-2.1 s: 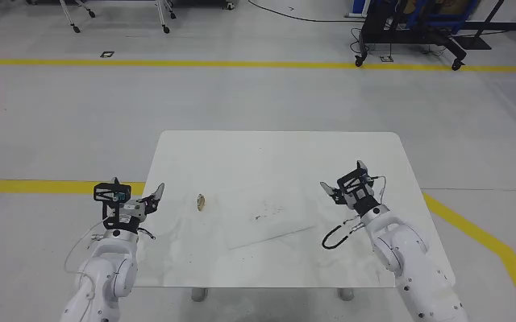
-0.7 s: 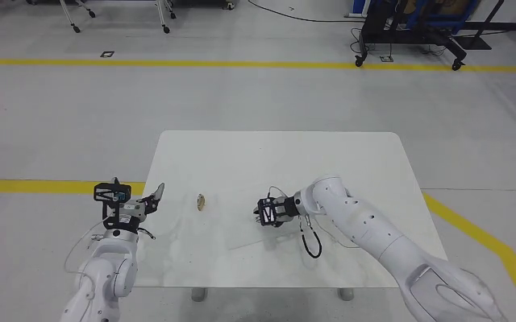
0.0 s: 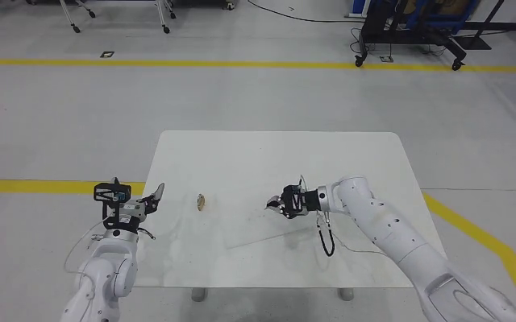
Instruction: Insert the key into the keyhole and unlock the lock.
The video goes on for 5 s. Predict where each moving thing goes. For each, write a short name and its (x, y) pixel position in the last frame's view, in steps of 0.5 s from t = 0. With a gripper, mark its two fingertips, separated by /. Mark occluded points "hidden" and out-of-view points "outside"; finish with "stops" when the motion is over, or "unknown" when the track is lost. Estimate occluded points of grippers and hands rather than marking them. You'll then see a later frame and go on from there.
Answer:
small silver key: (268, 208) (264, 200) (262, 192) (259, 184) (258, 183) (257, 182) (256, 182) (253, 183) (253, 185) (261, 183) (271, 178)
robot's left gripper: (116, 178)/(168, 184) (116, 178)/(168, 184) (126, 178)/(176, 186) (215, 176)/(218, 201) (246, 176)/(249, 195) (254, 186)/(254, 186) (252, 181)/(252, 182) (249, 176)/(249, 176) (249, 177)/(249, 177) (191, 160)/(211, 181) (173, 182)/(210, 206)
robot's right gripper: (266, 207)/(266, 207) (265, 200)/(265, 199) (264, 193)/(264, 193) (265, 181)/(265, 180) (256, 181)/(256, 181) (257, 178)/(257, 178) (258, 177)/(258, 177) (256, 184)/(256, 177) (252, 185)/(252, 185) (266, 181)/(266, 181) (272, 178)/(272, 178)

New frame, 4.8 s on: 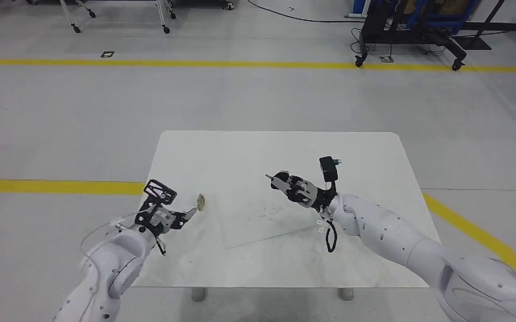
small silver key: (271, 178) (271, 178) (271, 178) (271, 178) (271, 178) (271, 178) (271, 178) (266, 171) (273, 160) (284, 156) (279, 159)
brass padlock: (201, 202) (201, 202) (202, 203) (204, 203) (205, 204) (205, 204) (205, 201) (216, 189) (229, 182) (239, 173) (252, 162)
robot's left gripper: (160, 186)/(200, 211) (184, 185)/(212, 204) (198, 197)/(200, 198) (204, 200)/(204, 201) (198, 195)/(213, 208) (206, 201)/(206, 201) (207, 195)/(207, 195) (224, 187)/(224, 187) (233, 181)/(233, 180) (252, 161)/(252, 161) (258, 156)/(258, 155)
robot's right gripper: (272, 178)/(272, 178) (272, 178)/(272, 178) (272, 178)/(272, 178) (272, 178)/(272, 178) (272, 178)/(272, 178) (272, 178)/(272, 178) (272, 178)/(272, 178) (265, 169)/(265, 169) (267, 163)/(267, 163) (288, 158)/(289, 157) (281, 161)/(281, 161)

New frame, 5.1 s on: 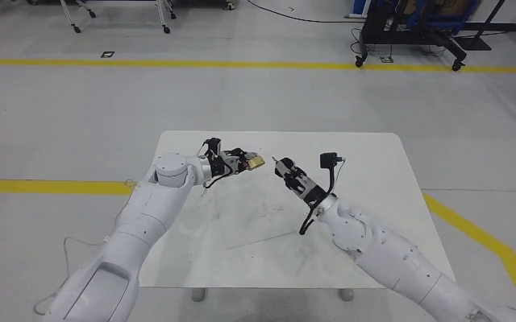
small silver key: (276, 160) (266, 170) (266, 174) (264, 174) (264, 171) (264, 170) (266, 168) (268, 167) stops
robot's right gripper: (277, 161)/(277, 161) (266, 169)/(266, 169) (270, 176)/(270, 176) (266, 175)/(266, 175) (265, 171)/(265, 171) (265, 170)/(265, 171) (267, 167)/(267, 167) (269, 164)/(269, 164) (267, 161)/(268, 167) (268, 163)/(270, 170) (267, 164)/(267, 165)

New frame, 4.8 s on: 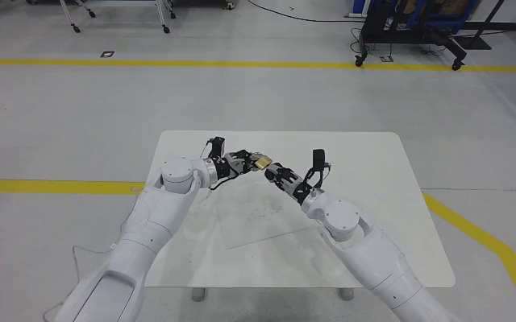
small silver key: (268, 167) (270, 159) (270, 159) (270, 161) (271, 165) (273, 170) (264, 168) (264, 168) (265, 167) (266, 161) (268, 155)
brass padlock: (261, 161) (261, 154) (262, 153) (263, 155) (264, 158) (268, 159) (261, 157) (260, 157) (260, 156) (261, 150) (263, 145)
robot's left gripper: (263, 155)/(263, 155) (261, 149)/(261, 149) (261, 145)/(261, 144) (263, 149)/(263, 148) (266, 151)/(266, 150) (270, 150)/(270, 150) (265, 146)/(265, 145) (263, 148)/(263, 148) (262, 144)/(262, 144) (264, 134)/(264, 134) (264, 133)/(264, 133)
robot's right gripper: (268, 165)/(268, 166) (275, 151)/(281, 164) (277, 150)/(280, 175) (275, 158)/(275, 164) (274, 163)/(274, 163) (280, 161)/(280, 162) (284, 158)/(283, 160) (296, 143)/(281, 179) (301, 142)/(282, 179) (299, 145)/(274, 183) (282, 151)/(271, 168)

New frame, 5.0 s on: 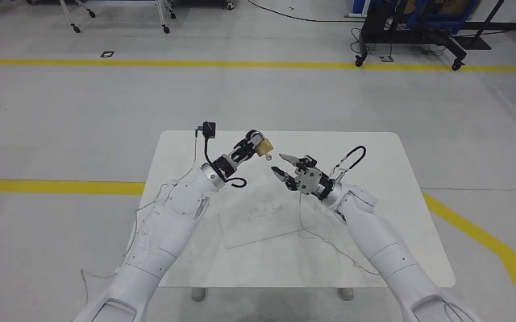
small silver key: (268, 155) (269, 157) (273, 153) (277, 154) (269, 161) (270, 164) (272, 164) (274, 165) (279, 164) (284, 165) (289, 168)
brass padlock: (263, 145) (264, 147) (265, 145) (268, 146) (263, 151) (264, 155) (266, 155) (268, 155) (272, 155) (276, 158) (280, 162)
robot's left gripper: (264, 133)/(264, 133) (265, 134)/(265, 134) (265, 135)/(265, 135) (268, 137)/(268, 137) (268, 137)/(268, 137) (264, 145)/(264, 144) (267, 146)/(267, 146) (269, 146)/(269, 146) (271, 147)/(271, 147) (277, 149)/(277, 149) (279, 151)/(279, 151)
robot's right gripper: (282, 151)/(271, 168) (279, 146)/(268, 163) (276, 150)/(274, 152) (279, 150)/(277, 152) (282, 149)/(278, 155) (283, 153)/(276, 165) (279, 160)/(276, 170) (278, 159)/(275, 168) (281, 160)/(281, 161) (285, 159)/(284, 159) (288, 166)/(288, 167)

